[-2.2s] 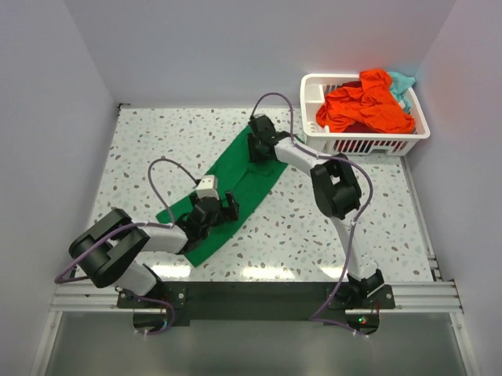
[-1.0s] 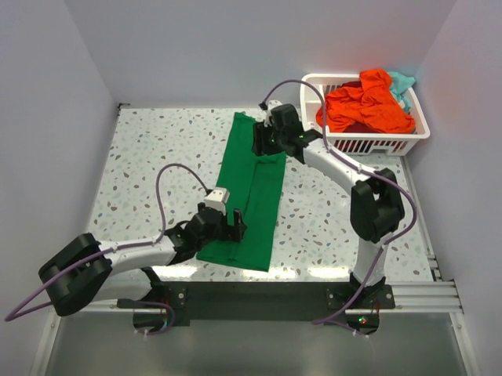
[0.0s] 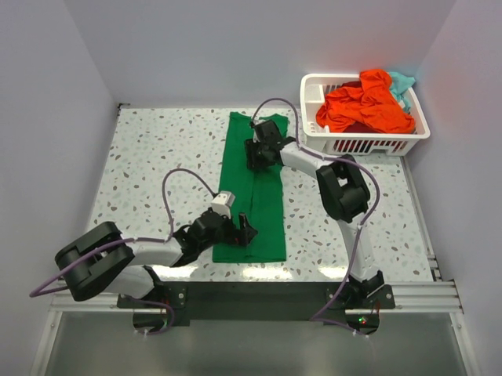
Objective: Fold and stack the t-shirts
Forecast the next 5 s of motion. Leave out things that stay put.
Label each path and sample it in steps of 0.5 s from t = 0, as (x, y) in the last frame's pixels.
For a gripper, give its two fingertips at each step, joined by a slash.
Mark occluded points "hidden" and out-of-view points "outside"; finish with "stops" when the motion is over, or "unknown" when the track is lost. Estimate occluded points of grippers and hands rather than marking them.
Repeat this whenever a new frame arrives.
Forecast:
robot's left gripper: (236, 226)/(257, 231) (228, 214)/(250, 219) (206, 227)/(230, 230) (201, 238)/(225, 239) (202, 238)/(225, 240) (206, 241)/(225, 242) (215, 250)/(226, 252) (216, 255)/(225, 256) (217, 256)/(222, 256) (219, 255)/(219, 255) (219, 241)/(219, 241)
robot's right gripper: (249, 166)/(260, 164) (254, 166)/(265, 163) (275, 221)/(287, 218) (287, 253)/(299, 250) (276, 257)/(287, 255) (280, 260)/(284, 259) (280, 260)/(281, 260) (280, 260)/(282, 260) (281, 260)/(282, 260) (281, 259)/(281, 259) (278, 246)/(278, 246)

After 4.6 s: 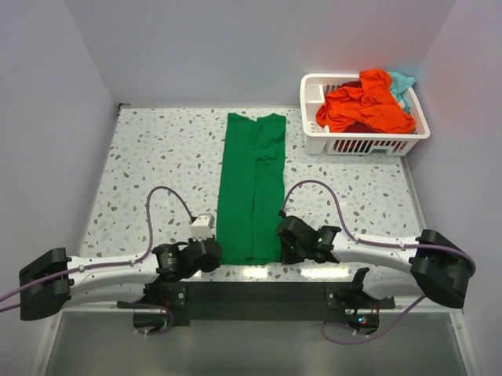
green t-shirt: (252, 189) (252, 186) (252, 178) (253, 169) (253, 163) (253, 160) stops
robot's left gripper: (219, 255)/(219, 255) (219, 239)/(219, 239) (220, 221)/(220, 221) (219, 192)/(219, 192) (233, 164)/(233, 164) (228, 157)/(228, 157) (229, 149)/(229, 149) (213, 150)/(231, 149) (204, 174)/(223, 173) (205, 182)/(223, 182) (207, 186)/(225, 186)
robot's right gripper: (282, 259)/(282, 259) (277, 242)/(277, 242) (268, 222)/(268, 222) (269, 195)/(269, 195) (271, 173)/(272, 173) (280, 166)/(280, 166) (281, 162)/(281, 162) (273, 158)/(291, 157) (279, 180)/(296, 179) (274, 195)/(286, 194) (272, 198)/(282, 197)

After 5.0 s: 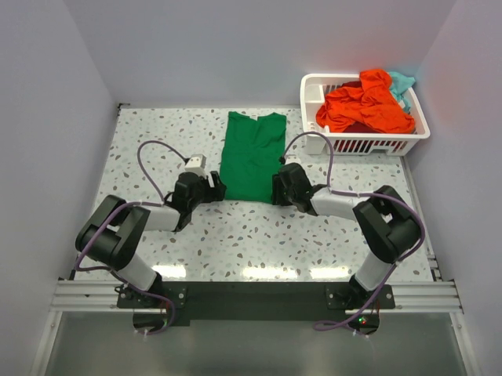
green t-shirt: (253, 158) (253, 158) (253, 158) (254, 161) (255, 165) (257, 169) (263, 179) (270, 189) (272, 187) (272, 182) (273, 178)
robot's left gripper: (207, 186)/(225, 186) (206, 188)/(223, 188) (211, 191)/(221, 191) (214, 192)/(222, 192) (222, 195)/(222, 195) (222, 206)/(222, 206) (225, 213)/(225, 213) (232, 218)/(232, 218) (238, 199)/(238, 199) (237, 184)/(237, 184) (237, 165)/(237, 165)
robot's right gripper: (272, 198)/(282, 197) (277, 200)/(279, 200) (278, 200)/(278, 200) (278, 200)/(278, 200) (278, 200)/(278, 200) (286, 207)/(287, 207) (295, 219)/(296, 219) (304, 215)/(304, 215) (308, 191)/(309, 191) (303, 164)/(304, 164) (300, 150)/(300, 150)

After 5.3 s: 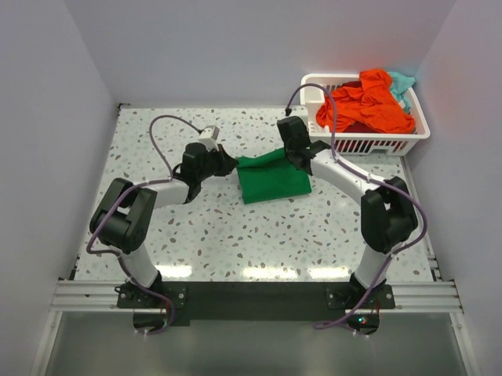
green t-shirt: (273, 176) (273, 175) (272, 175) (272, 175) (272, 175) (272, 175) (258, 170) (219, 158) (181, 145) (155, 142) (145, 141)
robot's left gripper: (237, 162)/(237, 162) (223, 157)/(241, 156) (227, 175)/(245, 175) (232, 182)/(249, 181) (240, 181)/(255, 180) (252, 182)/(256, 182) (244, 178)/(245, 178) (195, 164)/(196, 164) (158, 150)/(159, 150) (131, 147)/(132, 147) (106, 140)/(131, 141)
robot's right gripper: (297, 148)/(297, 148) (285, 145)/(305, 143) (278, 157)/(297, 155) (273, 182)/(283, 181) (273, 183)/(282, 182) (274, 183)/(283, 183) (276, 173)/(293, 171) (285, 160)/(305, 158) (290, 163)/(311, 161) stops

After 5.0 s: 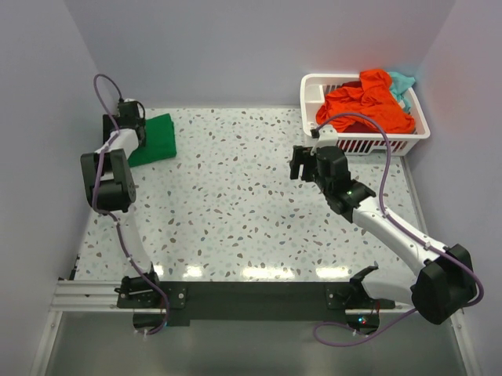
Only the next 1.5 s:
robot's left gripper: (107, 141)/(131, 142) (131, 114)/(159, 114) (179, 162)/(207, 164) (177, 165)/(206, 166)
robot's right gripper: (291, 162)/(313, 160) (292, 164)/(315, 162) (298, 169)/(321, 168) (301, 172)/(324, 171)

